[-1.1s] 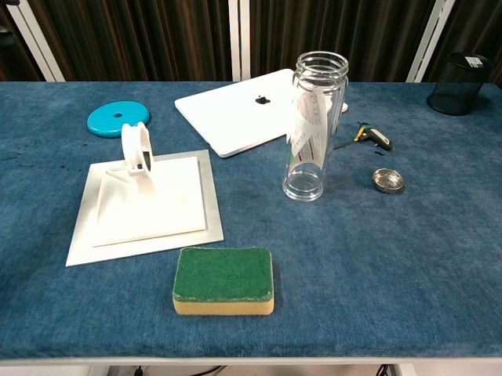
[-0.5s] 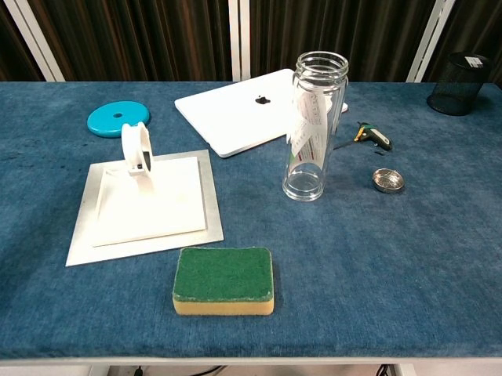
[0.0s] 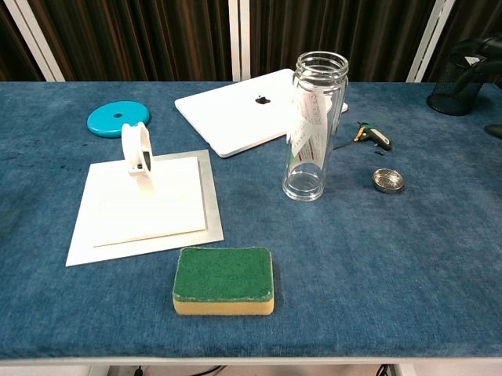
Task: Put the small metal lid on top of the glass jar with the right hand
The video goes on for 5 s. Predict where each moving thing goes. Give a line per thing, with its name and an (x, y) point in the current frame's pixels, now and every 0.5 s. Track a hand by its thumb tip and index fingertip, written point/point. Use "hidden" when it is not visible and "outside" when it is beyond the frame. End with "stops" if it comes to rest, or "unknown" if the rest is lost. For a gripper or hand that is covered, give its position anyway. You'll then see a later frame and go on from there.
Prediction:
small metal lid: (388, 181) (388, 181) (388, 181) (388, 181) (388, 181) (388, 181) (390, 180) (403, 121) (401, 27) (361, 27) (336, 44)
right robot hand: (486, 129)/(456, 91) (428, 168)/(410, 143) (403, 175)/(393, 158) (396, 176)/(389, 164) (392, 176)/(388, 168) (390, 177)/(390, 172) (391, 175)/(390, 170) (409, 116)/(406, 109) (408, 14)/(406, 7) (365, 13)/(364, 6) (338, 30)/(334, 23)

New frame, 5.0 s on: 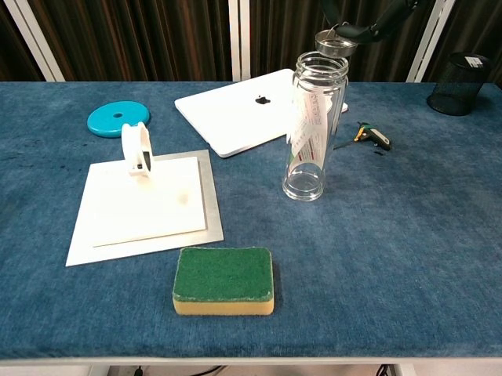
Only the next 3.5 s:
small metal lid: (336, 44) (322, 56) (320, 60) (324, 59) (323, 67) (321, 72) (321, 80) (321, 80)
right robot hand: (338, 30)/(334, 23) (323, 42)/(321, 37) (321, 47)/(319, 41) (327, 49)/(325, 44) (323, 54)/(321, 48) (325, 57)/(317, 50) (333, 59)/(308, 39) (387, 38)/(371, 8)

